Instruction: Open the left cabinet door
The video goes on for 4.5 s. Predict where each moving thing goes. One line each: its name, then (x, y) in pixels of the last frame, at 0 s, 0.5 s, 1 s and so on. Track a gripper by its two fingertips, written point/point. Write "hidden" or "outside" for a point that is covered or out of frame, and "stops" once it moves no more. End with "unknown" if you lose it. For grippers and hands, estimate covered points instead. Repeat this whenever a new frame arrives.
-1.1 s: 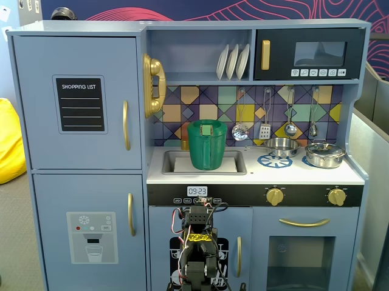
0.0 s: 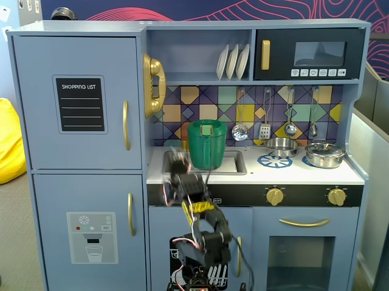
blue cabinet door with shopping list: (80, 102) (80, 102) (80, 102) (78, 104) (75, 107) (75, 107) (67, 110) (57, 114) (52, 115) (50, 116)
gripper: (174, 202)/(171, 203) (140, 131)/(126, 132) (126, 126)/(113, 130) (100, 130)/(92, 136) (112, 131)/(105, 137) (158, 129)/(150, 133) (128, 136)/(123, 141) (129, 144)/(123, 147) (202, 230)/(196, 230) (203, 261)/(199, 261)

